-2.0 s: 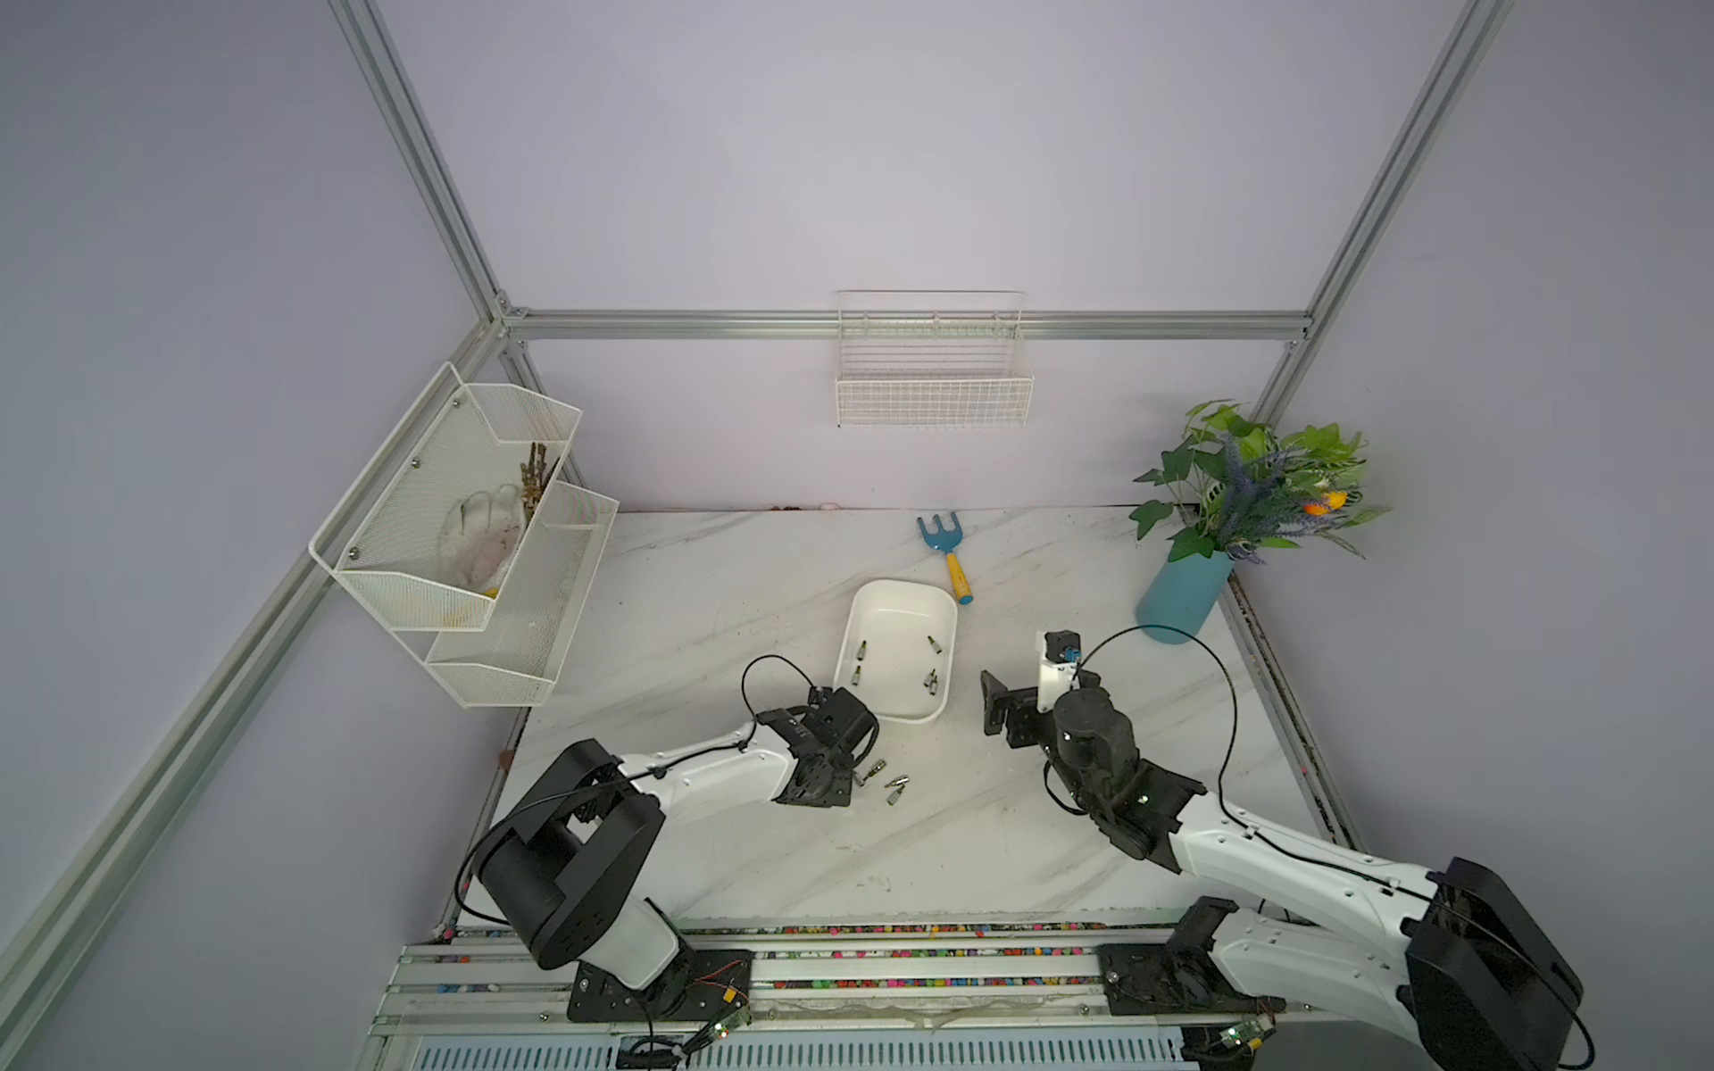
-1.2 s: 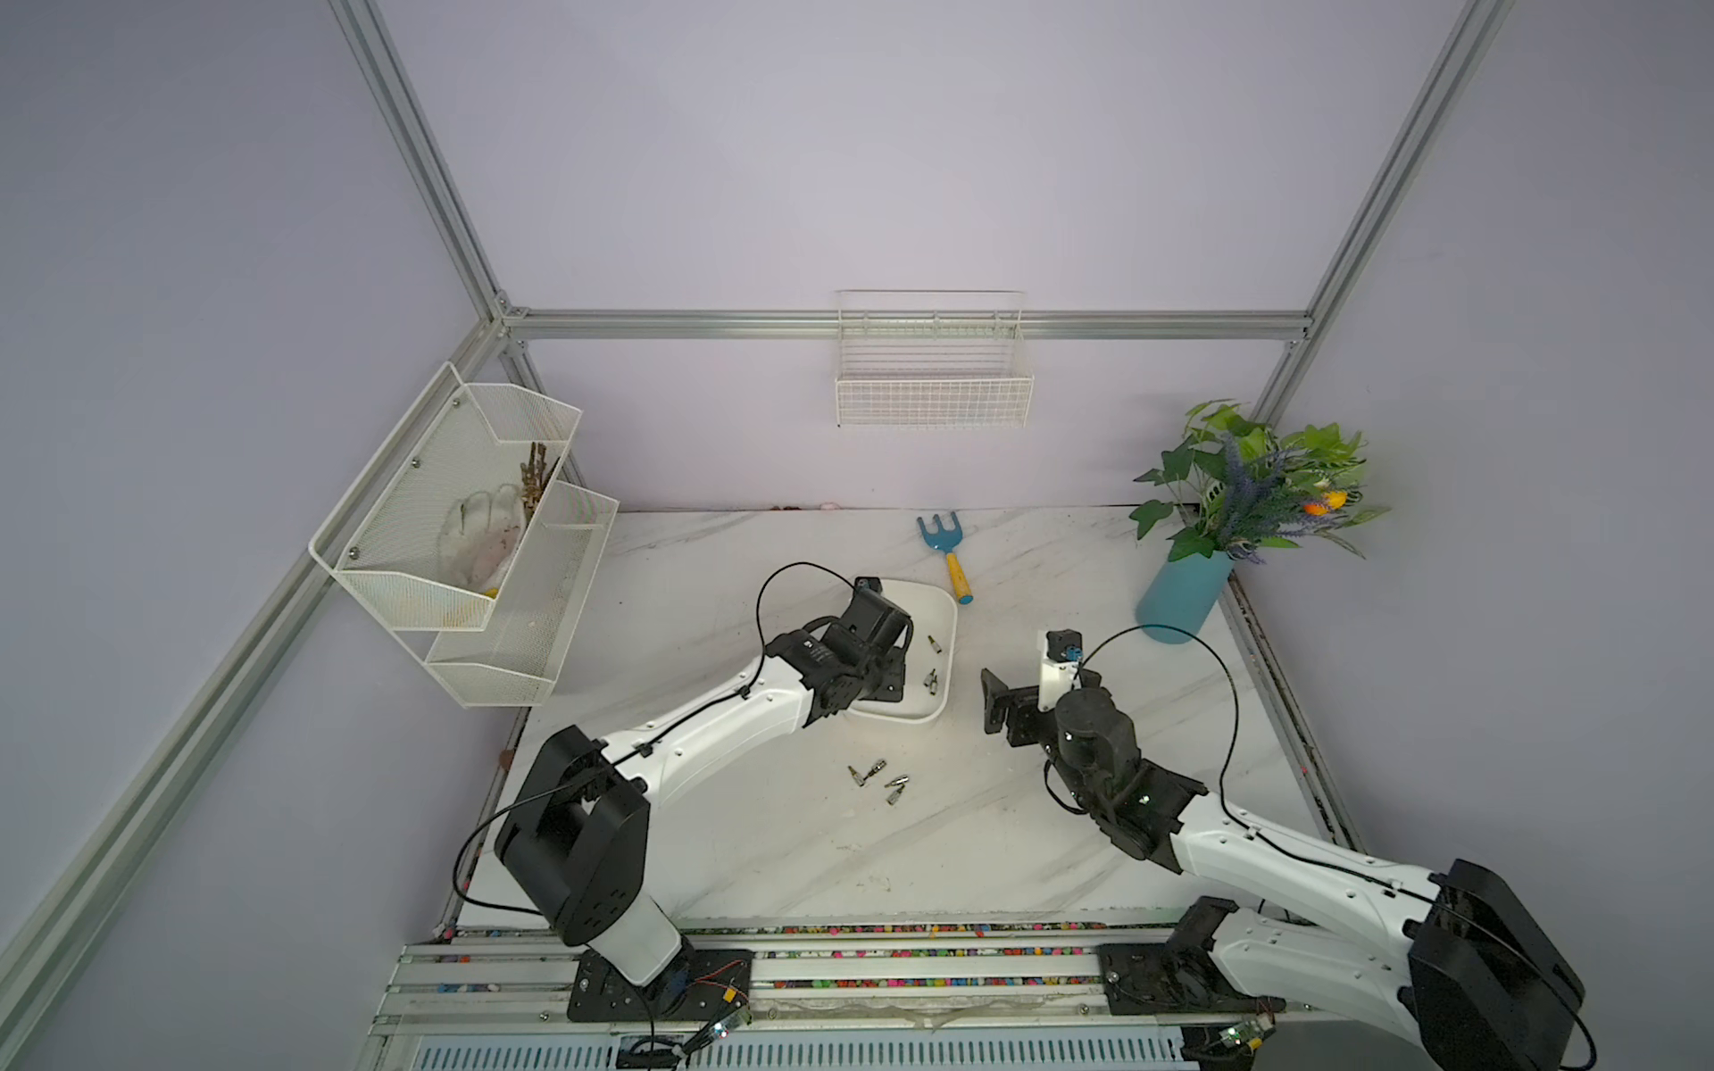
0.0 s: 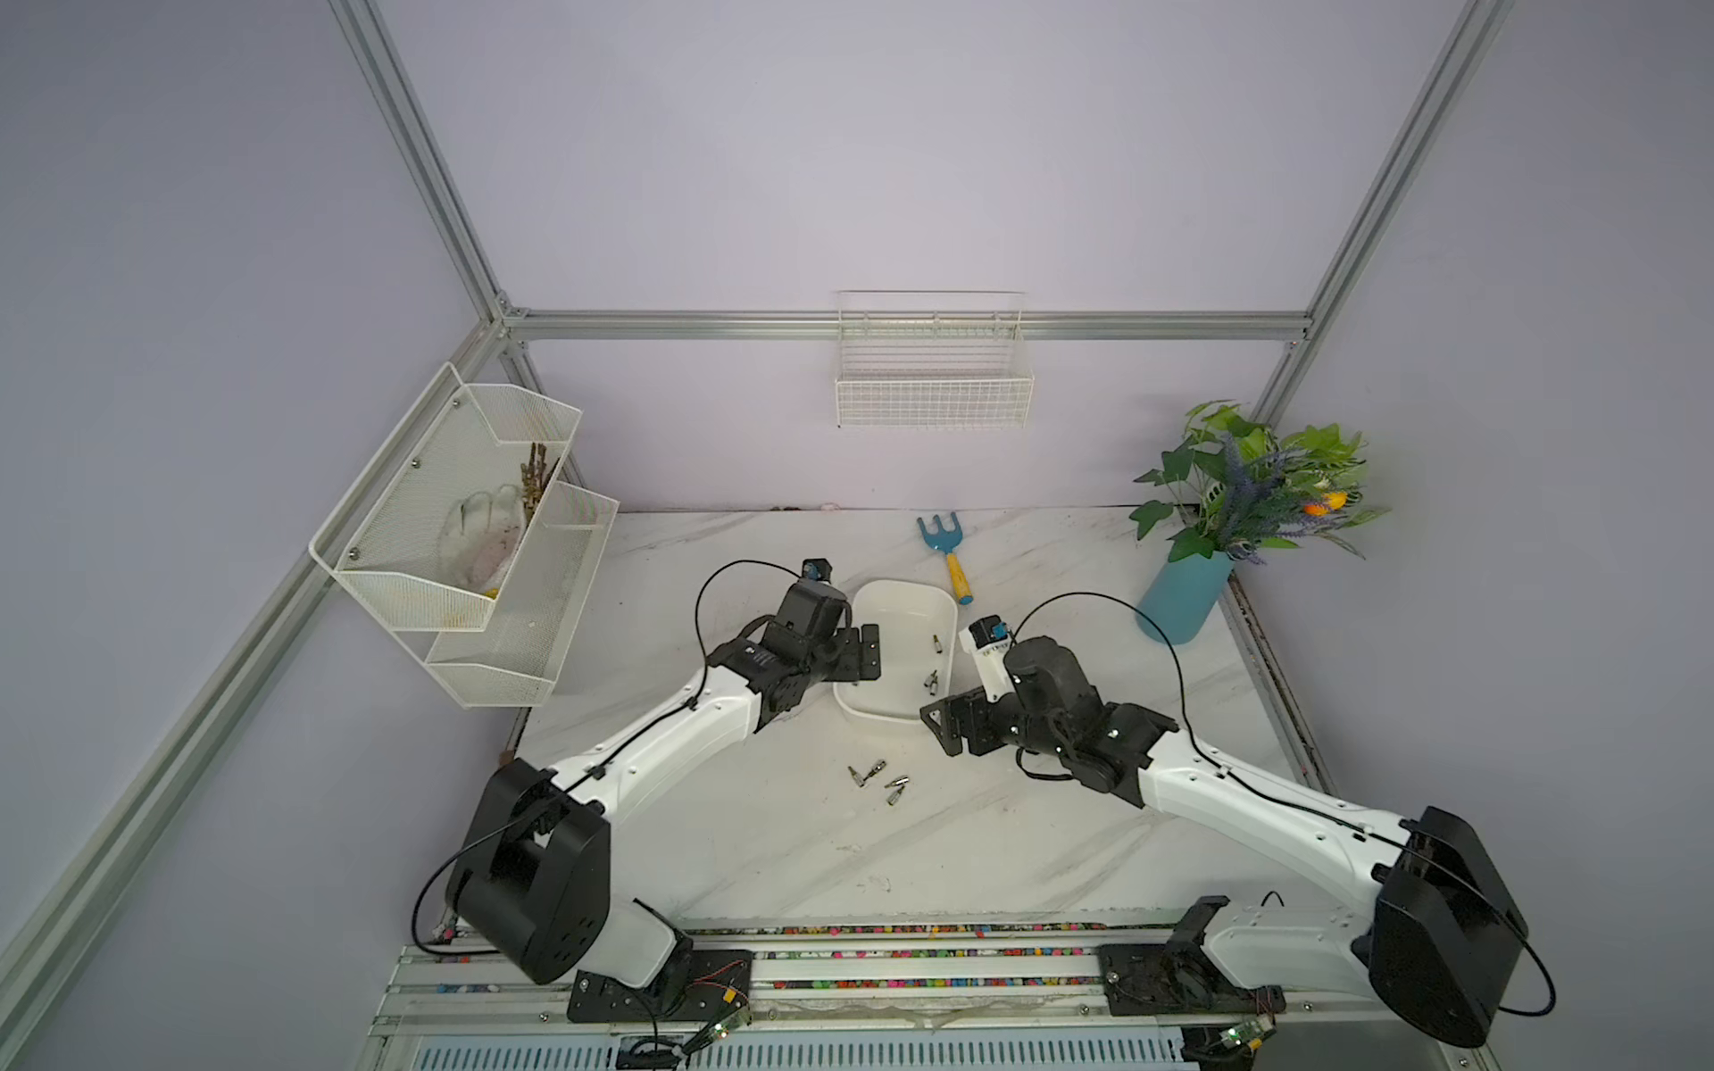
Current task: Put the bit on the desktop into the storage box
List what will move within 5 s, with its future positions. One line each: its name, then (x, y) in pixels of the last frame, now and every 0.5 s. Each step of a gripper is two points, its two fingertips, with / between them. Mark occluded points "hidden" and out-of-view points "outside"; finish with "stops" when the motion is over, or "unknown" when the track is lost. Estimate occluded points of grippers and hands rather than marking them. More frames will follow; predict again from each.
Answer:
robot's left gripper: (811, 644)/(876, 643) (749, 688)/(818, 686) (719, 683)/(791, 677) stops
robot's right gripper: (922, 713)/(971, 696) (903, 760)/(948, 741) (881, 781)/(911, 761) (883, 779)/(906, 762) (879, 794)/(902, 776) (880, 796)/(904, 780) (884, 797)/(908, 781) (896, 803)/(918, 789) (909, 807)/(927, 796) (916, 806)/(925, 800) (923, 785)/(931, 781)

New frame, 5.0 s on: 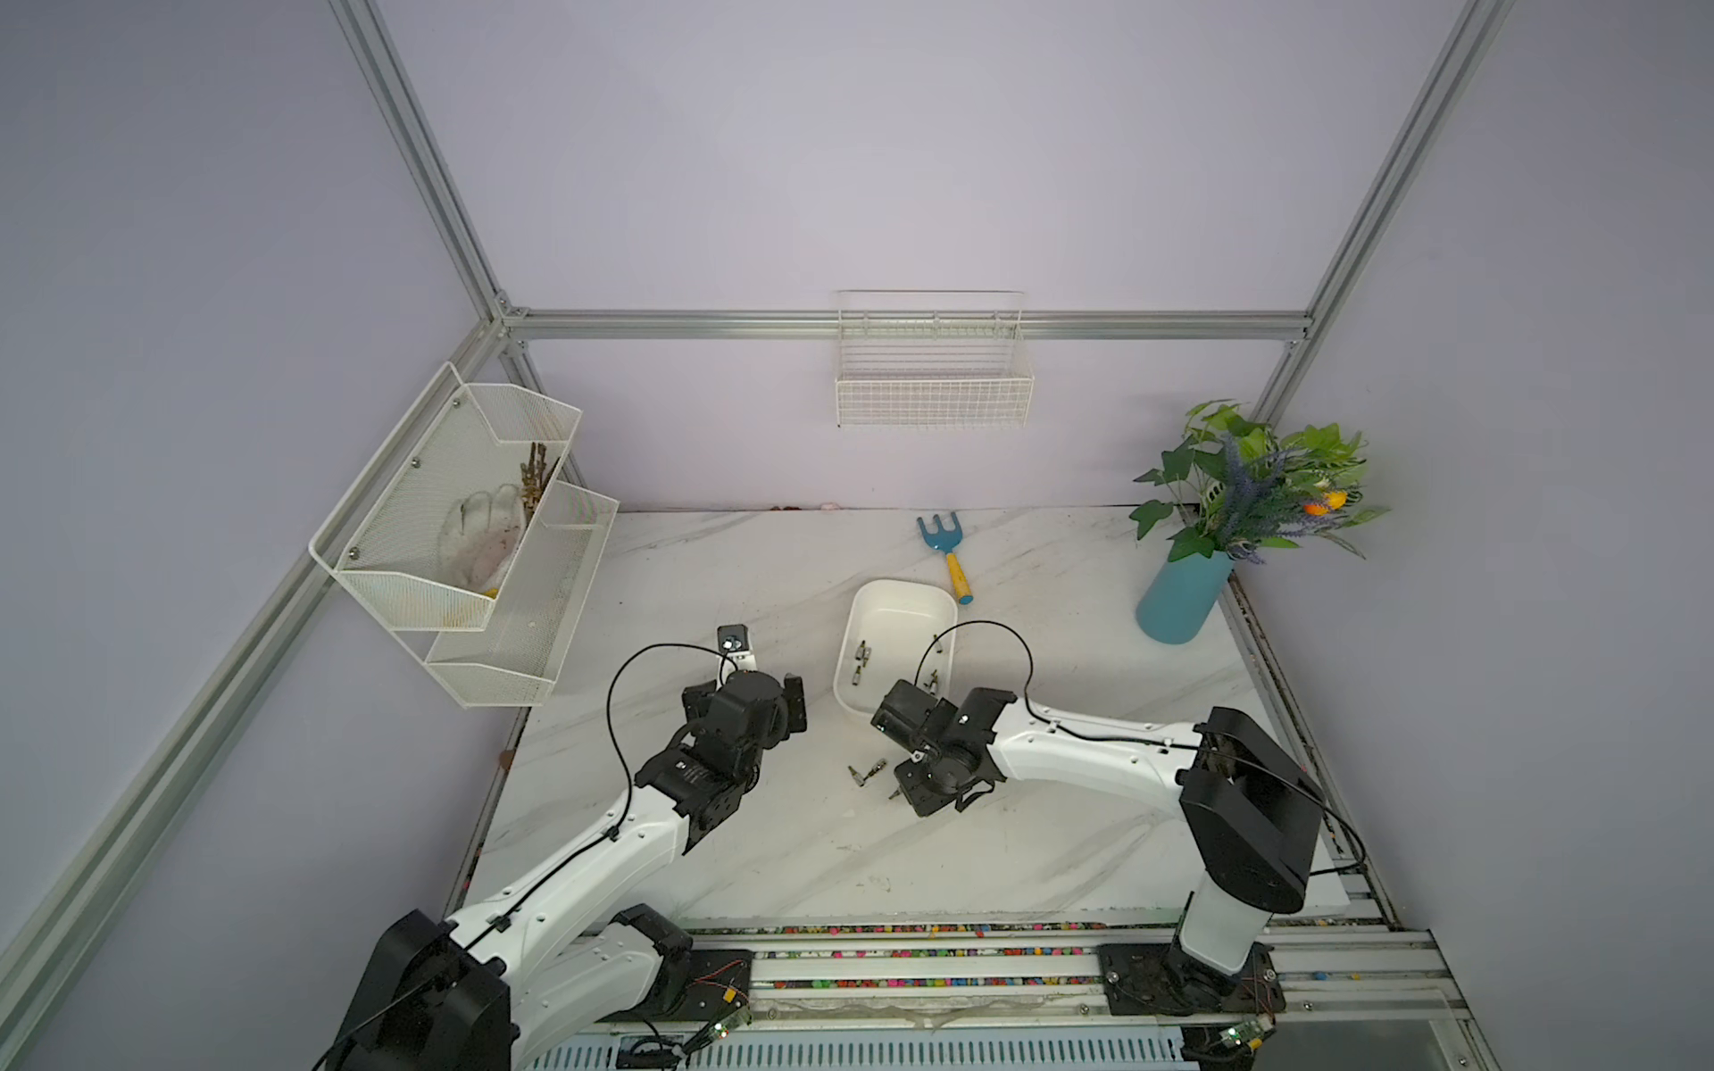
robot's left gripper: (718, 684)/(789, 677) (719, 684)/(790, 678) (730, 688)/(800, 686) (773, 723)/(840, 723) (825, 746)/(879, 750) (830, 772)/(873, 775) (830, 776)/(867, 779) (832, 780)/(857, 783) (838, 782)/(848, 783) (836, 778)/(845, 778) (866, 694)/(876, 695)
robot's right gripper: (924, 790)/(931, 785) (914, 700)/(921, 697) (893, 675)/(918, 667) (925, 680)/(959, 669) (967, 698)/(1006, 685) (972, 685)/(1012, 675) stops

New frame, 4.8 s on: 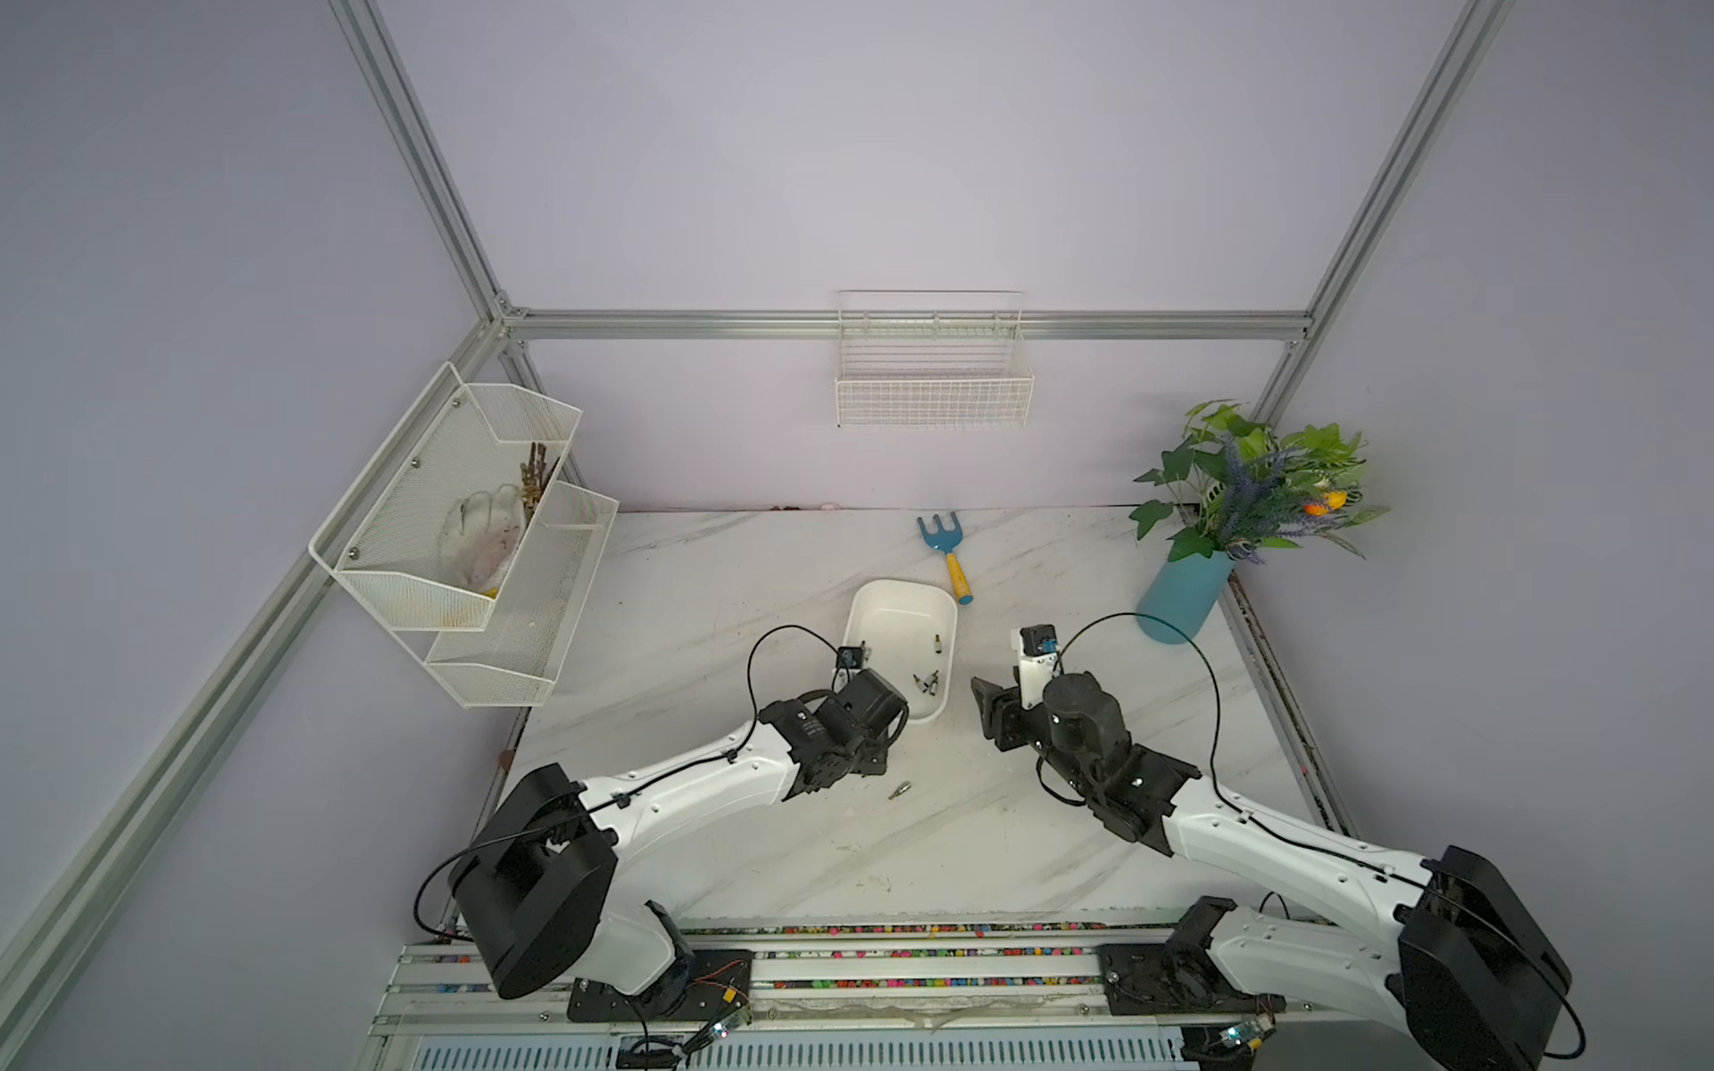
robot's left gripper: (852, 738)/(862, 738) (877, 662)/(886, 663) (868, 649)/(907, 652) (848, 682)/(911, 695) (885, 737)/(944, 765) (891, 767)/(946, 800) (893, 778)/(936, 805) (892, 782)/(927, 804) (894, 785)/(915, 799) stops
robot's right gripper: (973, 682)/(1013, 671) (974, 685)/(1014, 674) (969, 689)/(1008, 676) (973, 686)/(1021, 674) (995, 669)/(1062, 667) (1039, 665)/(1105, 677) (1026, 676)/(1091, 682) (1028, 698)/(1091, 696) stops

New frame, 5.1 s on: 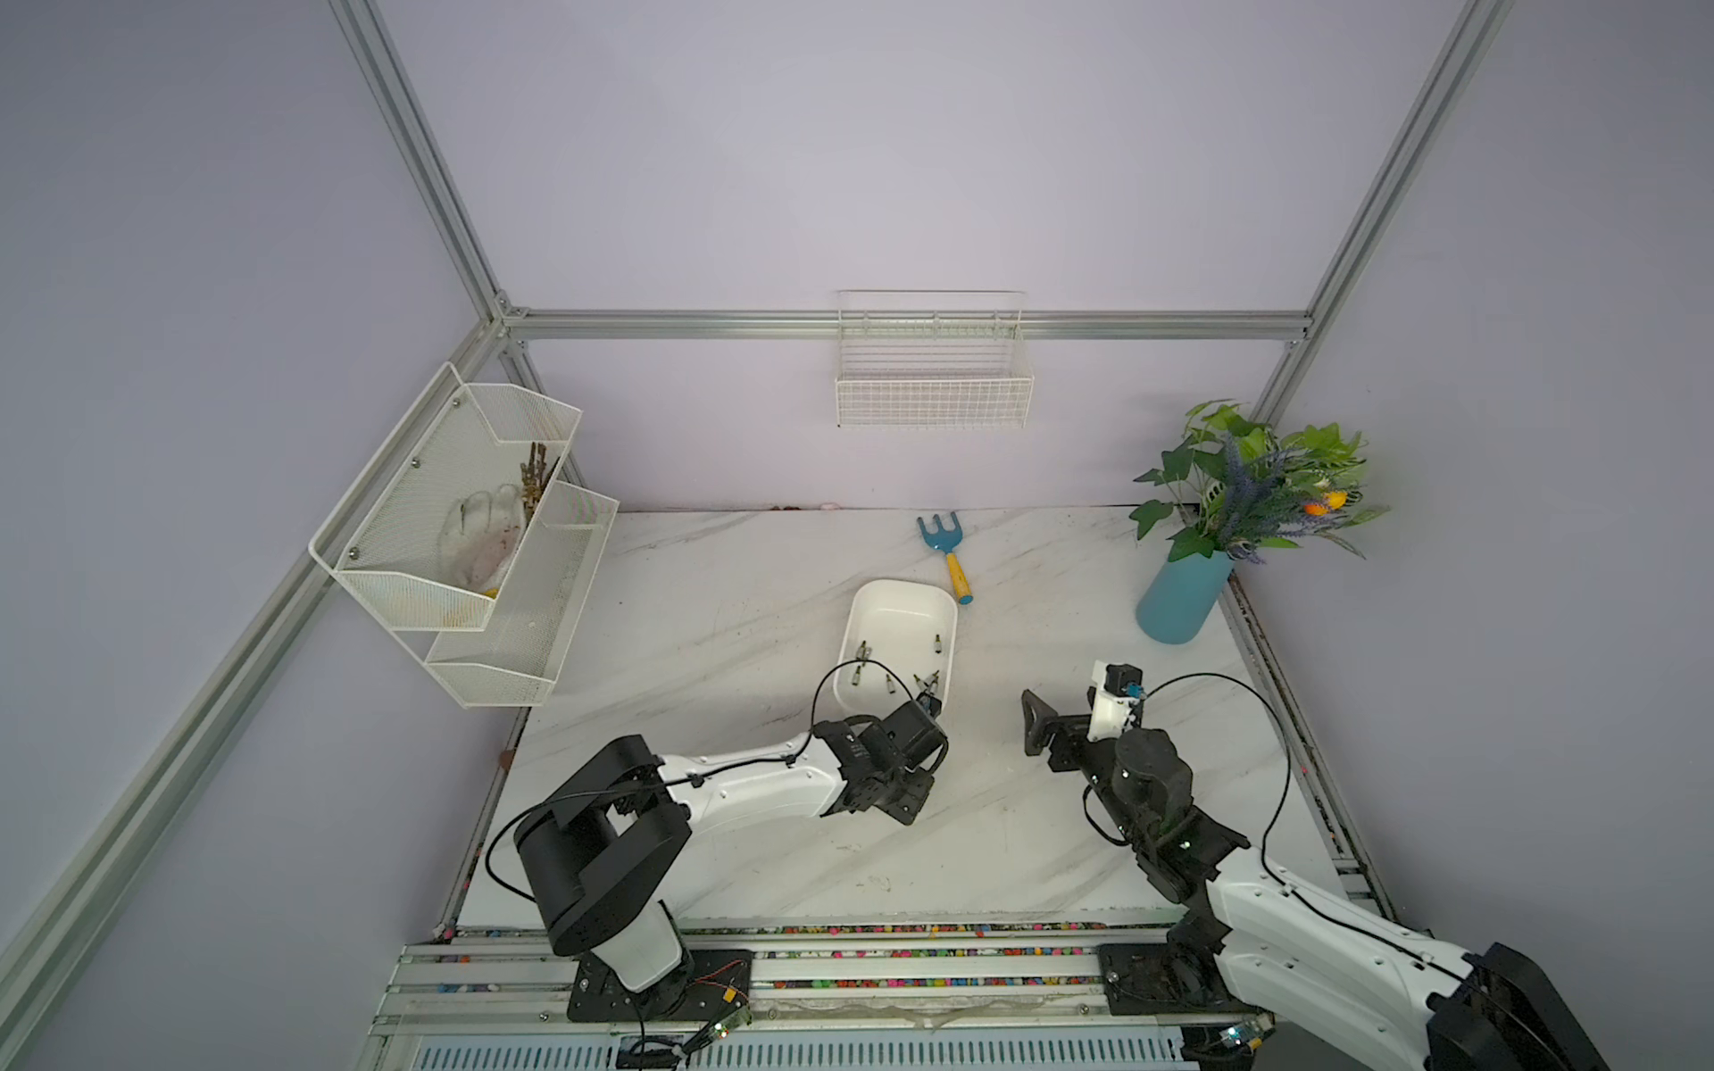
robot's left gripper: (901, 782)/(908, 786) (926, 685)/(933, 688) (894, 660)/(914, 667) (873, 660)/(920, 676) (863, 722)/(911, 743) (873, 749)/(910, 768) (873, 758)/(900, 773) (873, 762)/(893, 773) (876, 767)/(885, 772) (869, 771)/(876, 775) (877, 714)/(885, 717)

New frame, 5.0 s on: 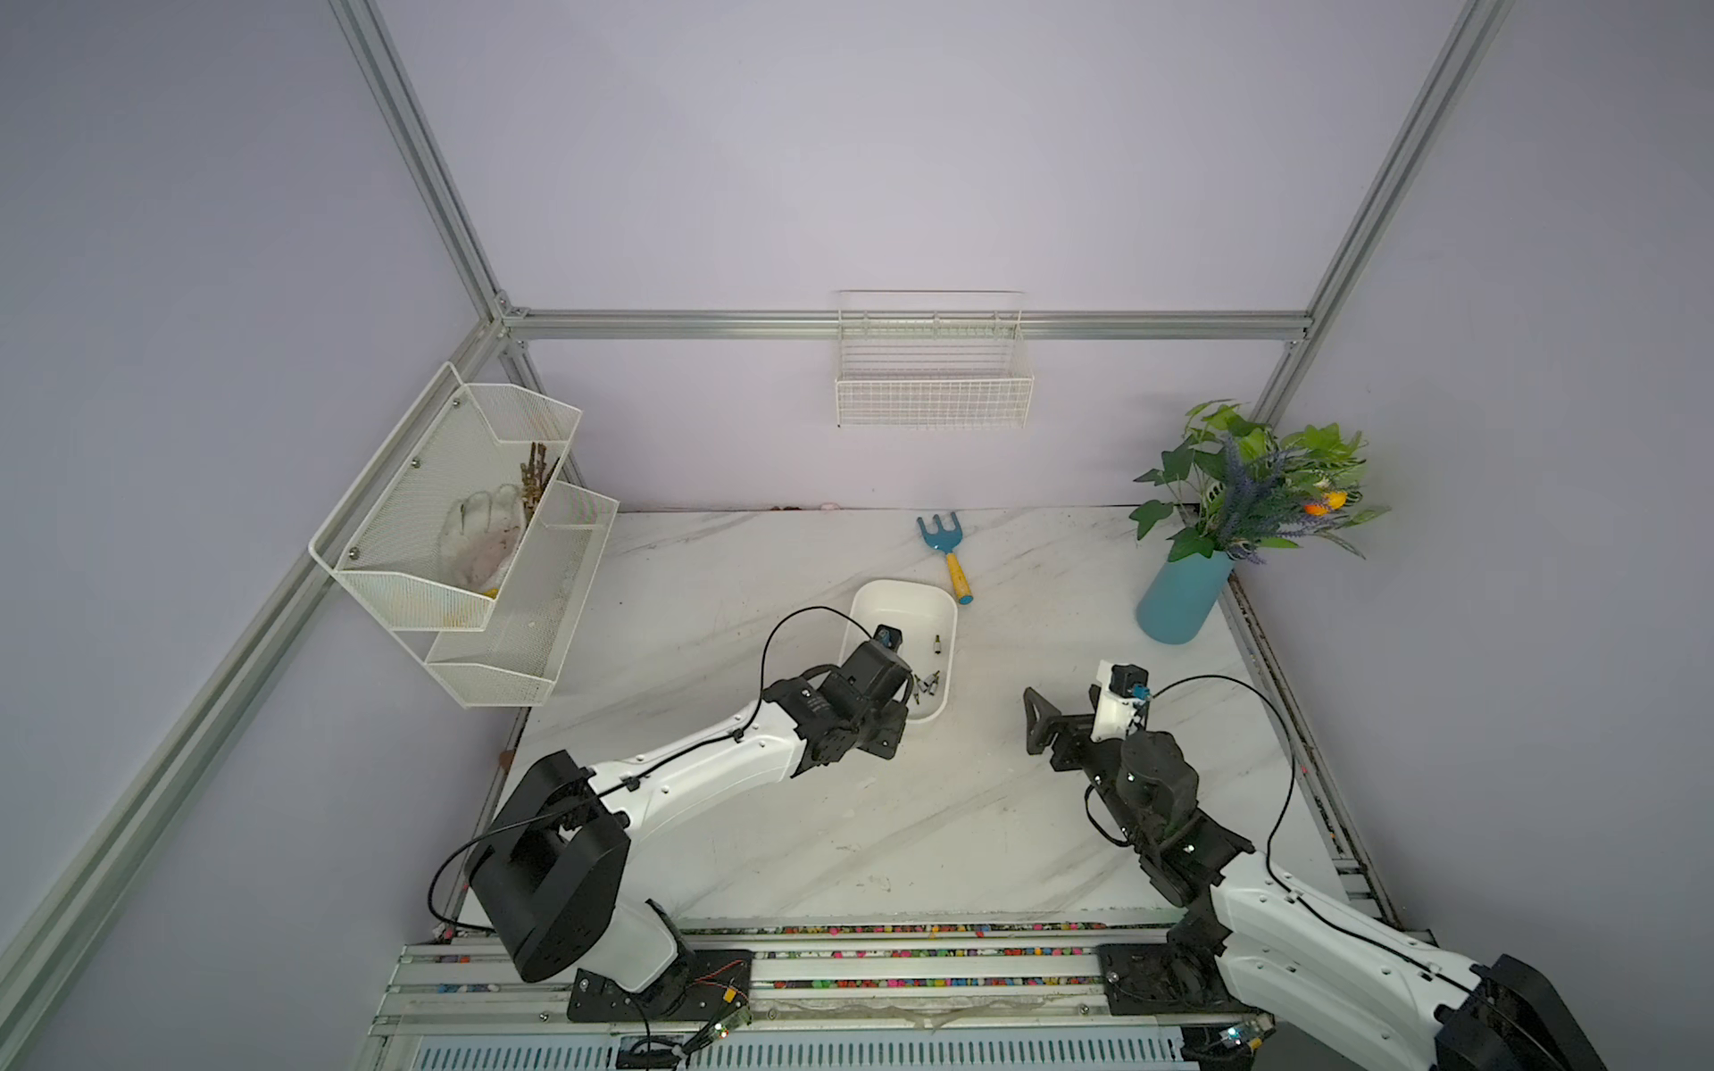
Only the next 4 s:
robot's left gripper: (877, 714)/(885, 717) (889, 660)/(897, 662) (863, 635)/(922, 649) (760, 633)/(828, 631) (668, 654)/(743, 647) (636, 667)/(705, 657) (650, 661)/(716, 655) stops
robot's right gripper: (1027, 692)/(1089, 689) (1027, 692)/(1089, 689) (1027, 692)/(1088, 689) (1030, 683)/(1094, 677) (1059, 664)/(1132, 662) (1080, 657)/(1156, 658) (1100, 651)/(1174, 657) (1092, 659)/(1160, 665) (1097, 633)/(1164, 642)

